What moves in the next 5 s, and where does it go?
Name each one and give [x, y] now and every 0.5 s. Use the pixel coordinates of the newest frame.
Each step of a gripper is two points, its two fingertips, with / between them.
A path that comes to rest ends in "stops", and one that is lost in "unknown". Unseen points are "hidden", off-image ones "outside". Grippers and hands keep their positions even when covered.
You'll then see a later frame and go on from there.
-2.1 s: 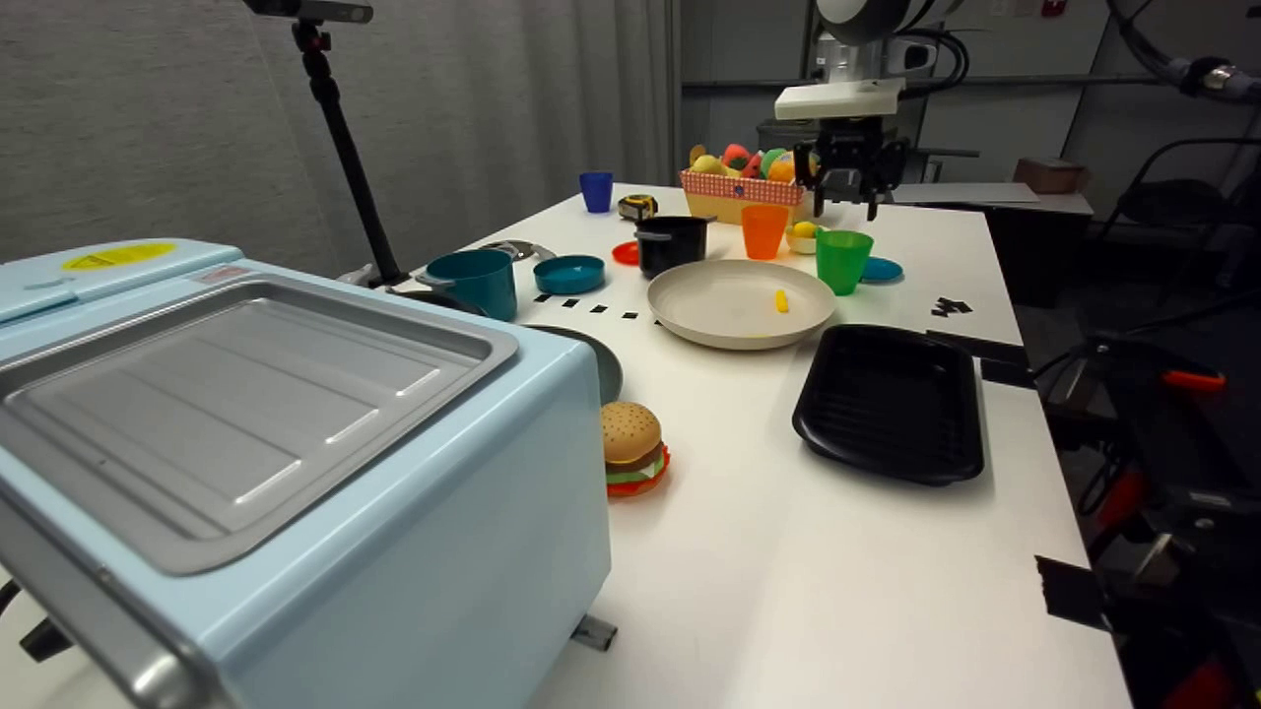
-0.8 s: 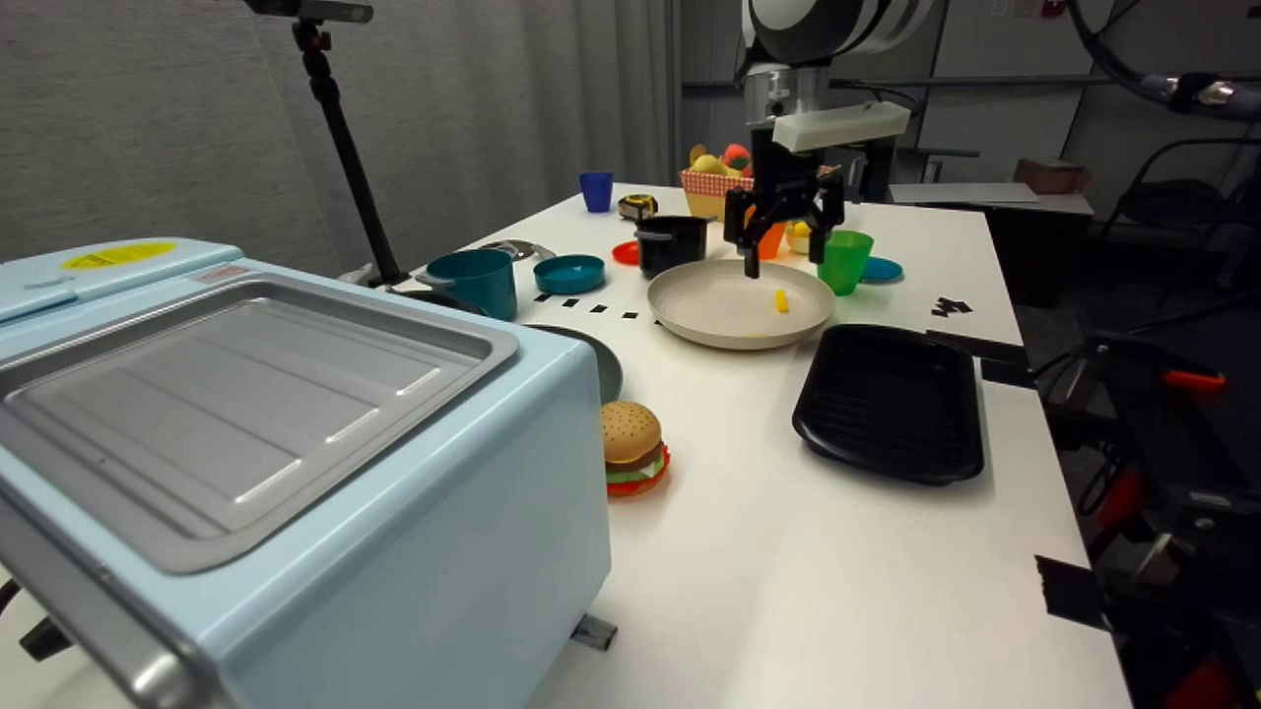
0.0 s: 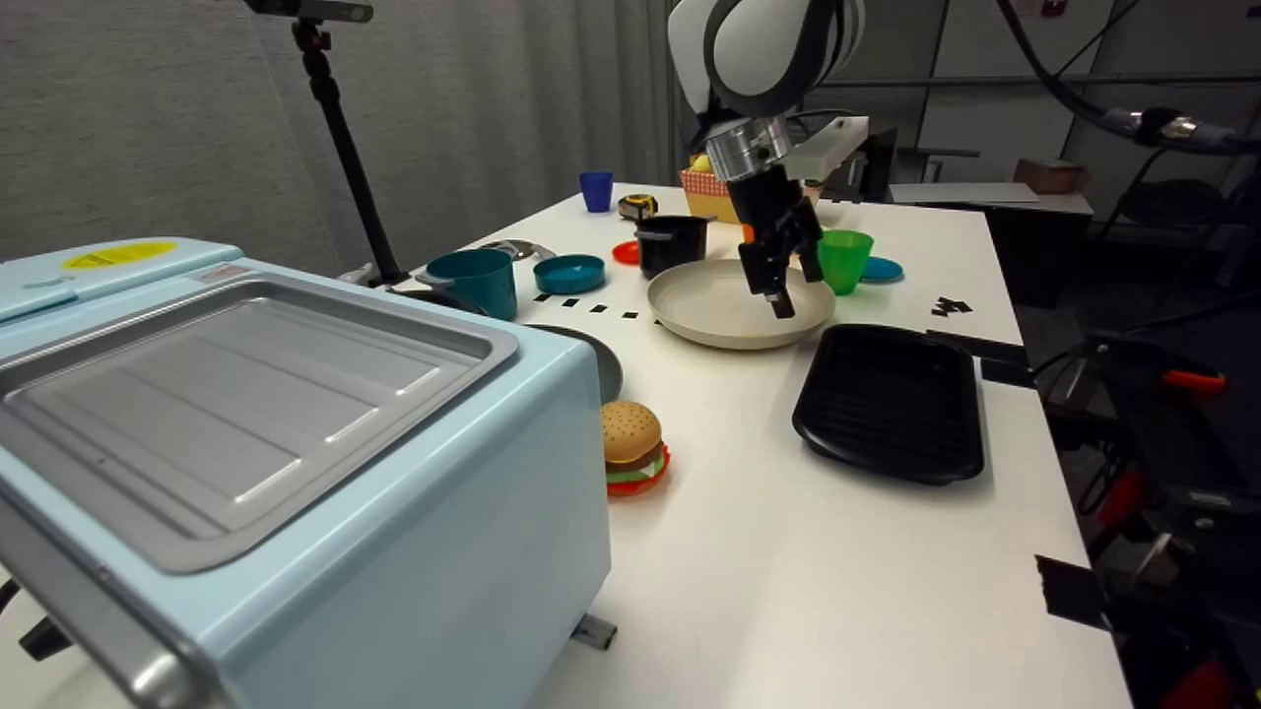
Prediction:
gripper: [815, 281]/[788, 315] [784, 276]/[777, 317] [760, 278]/[758, 318] [749, 292]/[749, 332] [758, 298]/[758, 338] [772, 292]/[770, 331] [775, 284]/[772, 321] [763, 297]/[764, 335] [754, 299]/[753, 336] [747, 291]/[744, 328] [759, 285]/[753, 320]

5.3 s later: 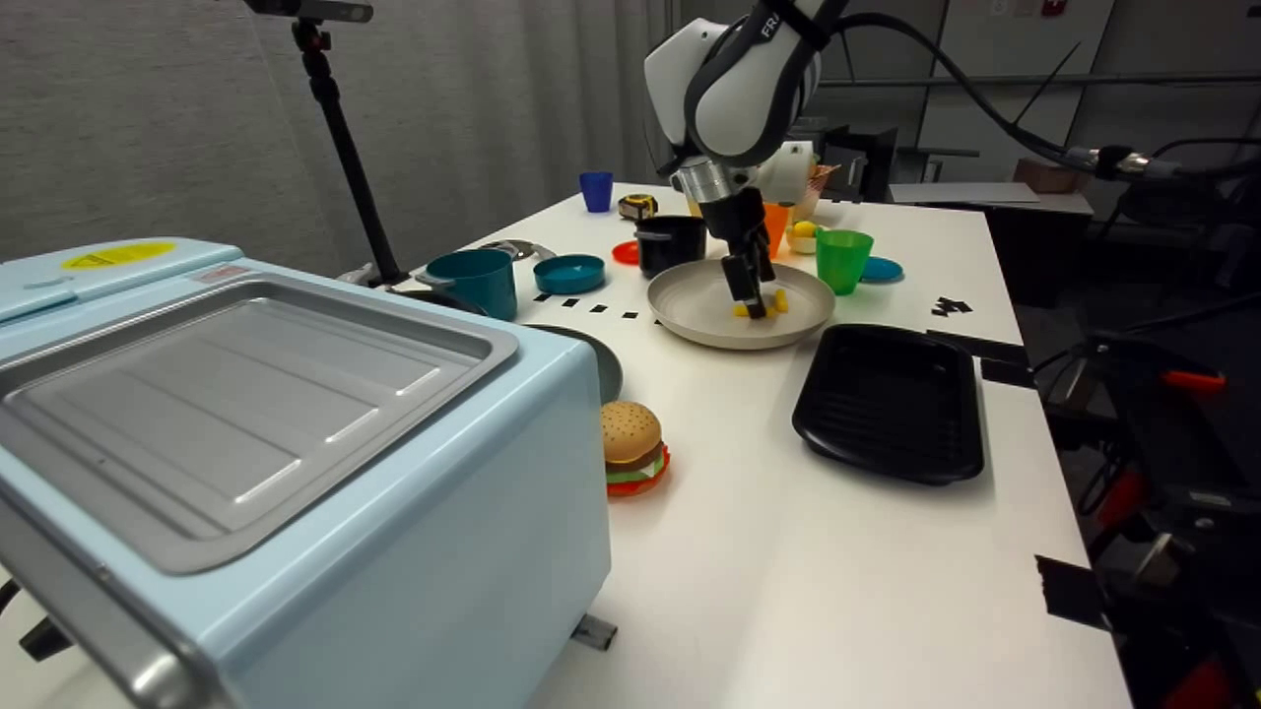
gripper: [768, 280]/[760, 315] [775, 280]/[764, 313] [773, 280]/[759, 313] [767, 275]/[752, 307] [779, 280]/[762, 310] [783, 277]/[763, 308] [791, 278]/[763, 307] [794, 286]/[756, 311] [790, 293]/[747, 313] stops

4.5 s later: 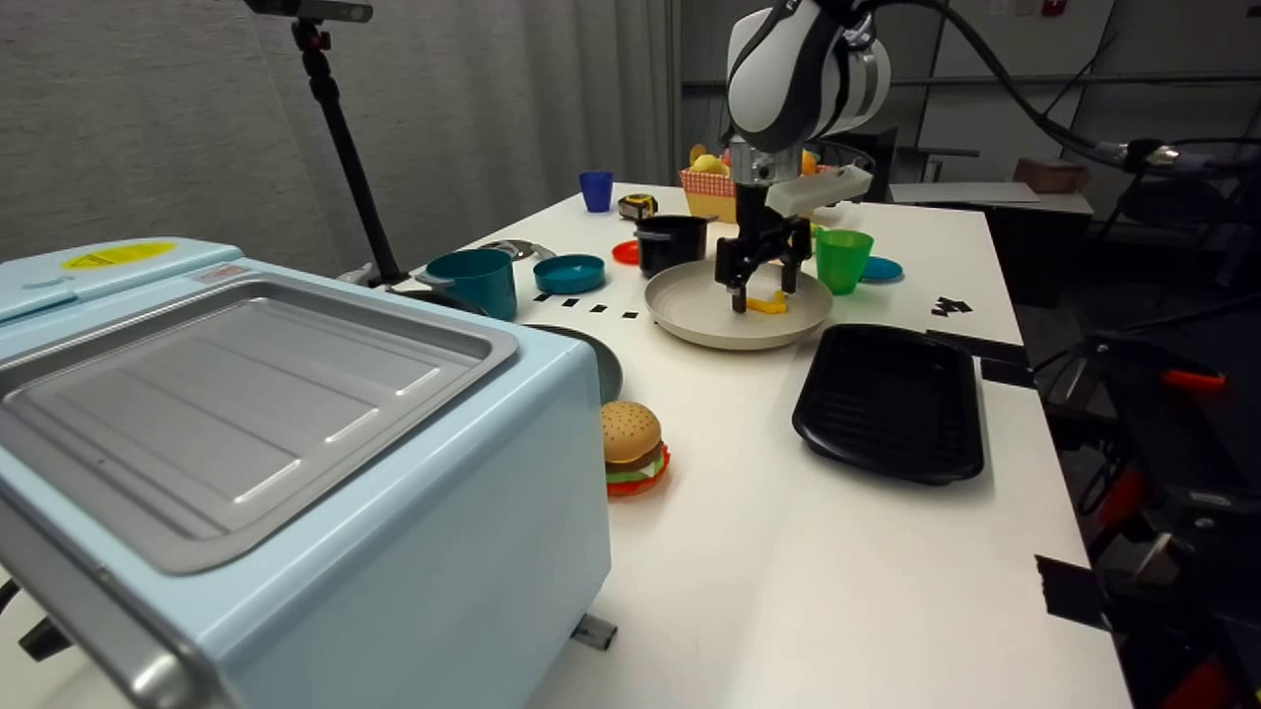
yellow toy fry: [780, 301] [778, 301] [776, 301] [775, 301] [774, 301] [775, 301] [776, 301] [796, 274] [815, 248] [834, 222] [848, 218]
yellow toy fry: [764, 305] [763, 305] [766, 307] [770, 306] [774, 305] [776, 304] [778, 303] [798, 276] [817, 250] [836, 224] [850, 220]
gripper: [787, 292]/[743, 311] [785, 292]/[739, 308] [786, 295]/[739, 311] [791, 299]/[744, 315] [786, 304]/[753, 315] [789, 298]/[760, 308] [781, 301]/[767, 305] [778, 282]/[764, 286] [800, 243]/[786, 248] [839, 220]/[825, 225] [853, 216]/[838, 220]

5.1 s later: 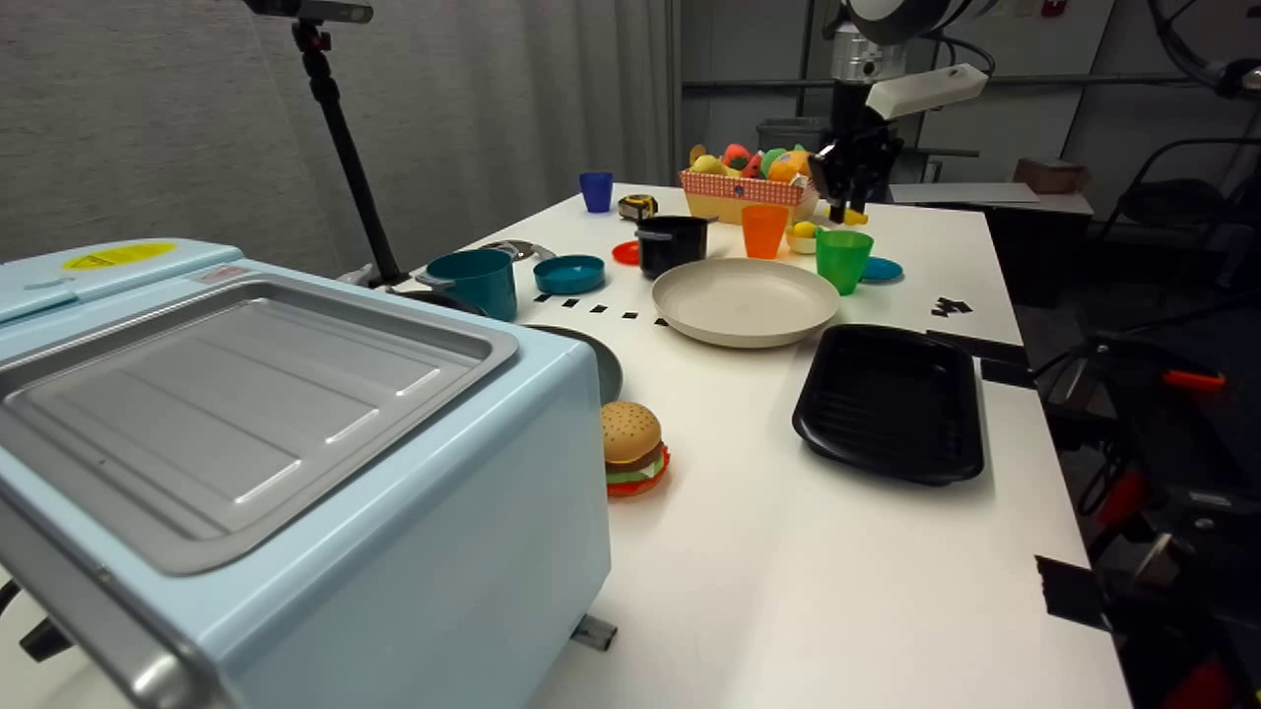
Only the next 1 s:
yellow toy fry: [851, 217] [796, 283] [699, 298]

